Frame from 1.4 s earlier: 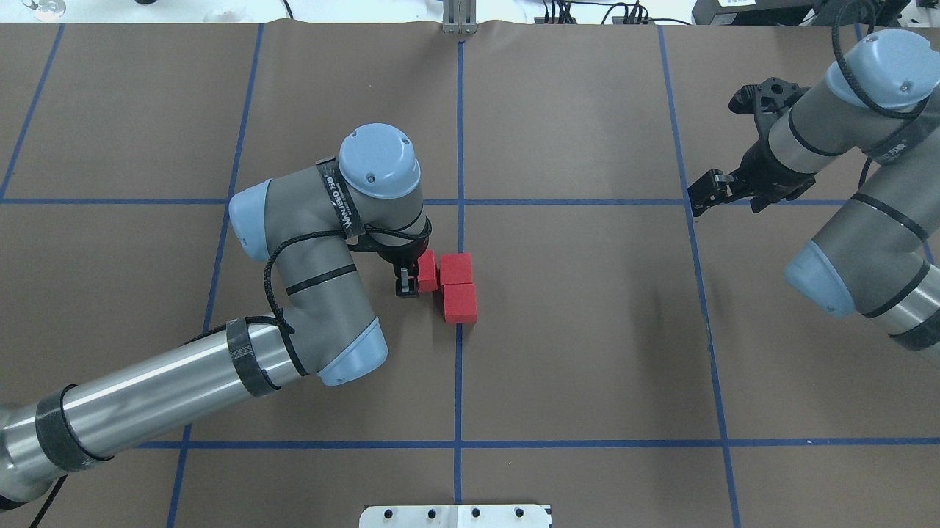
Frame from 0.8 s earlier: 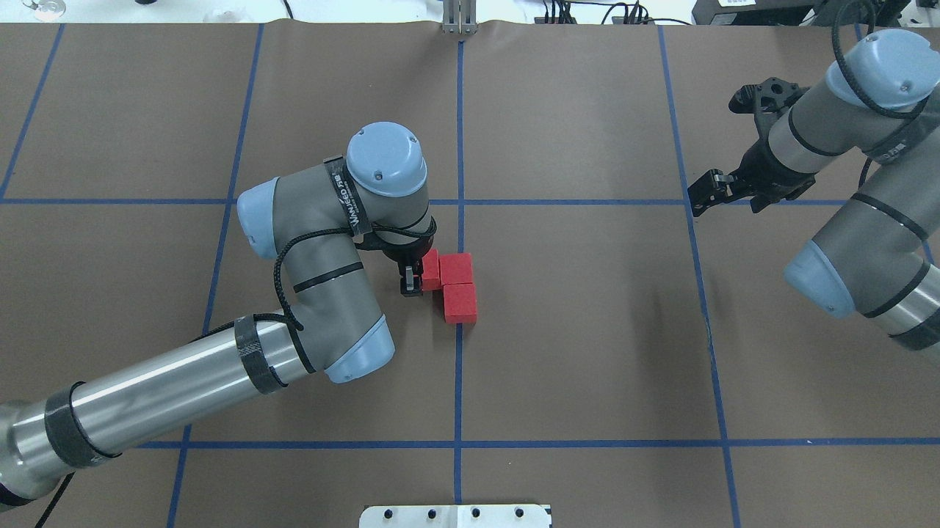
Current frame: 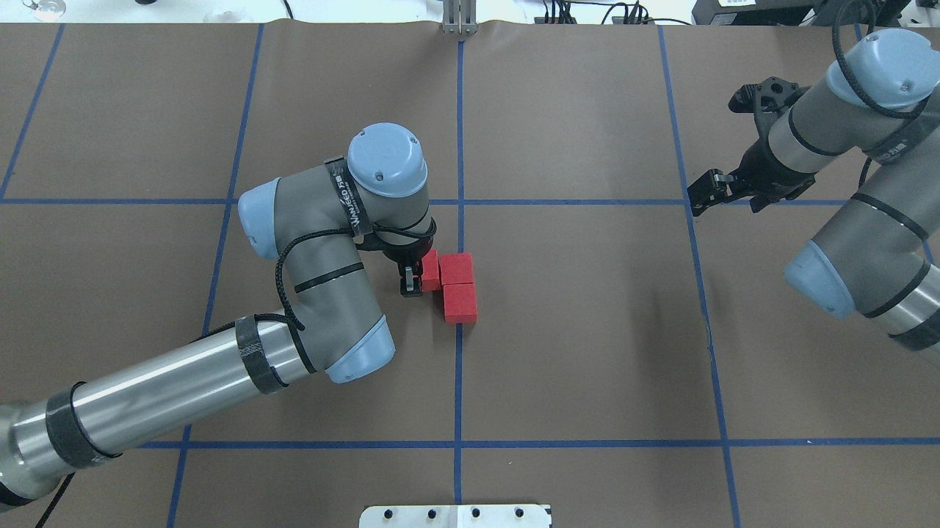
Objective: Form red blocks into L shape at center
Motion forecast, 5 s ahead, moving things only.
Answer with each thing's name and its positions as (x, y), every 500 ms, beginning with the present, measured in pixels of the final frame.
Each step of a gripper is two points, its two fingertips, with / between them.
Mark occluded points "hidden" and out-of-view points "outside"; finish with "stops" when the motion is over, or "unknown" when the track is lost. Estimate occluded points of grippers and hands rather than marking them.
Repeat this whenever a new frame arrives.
robot's left gripper: (416, 287)/(415, 259) (416, 288)/(415, 259) (417, 290)/(416, 262) (417, 292)/(416, 261) (418, 300)/(416, 250) (399, 301)/(402, 249) (249, 325)/(285, 273) (41, 269)/(103, 235) outside outside outside
robot's right gripper: (696, 212)/(750, 208) (696, 212)/(751, 208) (696, 212)/(751, 208) (696, 212)/(751, 208) (696, 212)/(751, 208) (696, 212)/(751, 207) (735, 190)/(791, 189) (856, 161)/(915, 161) outside outside outside

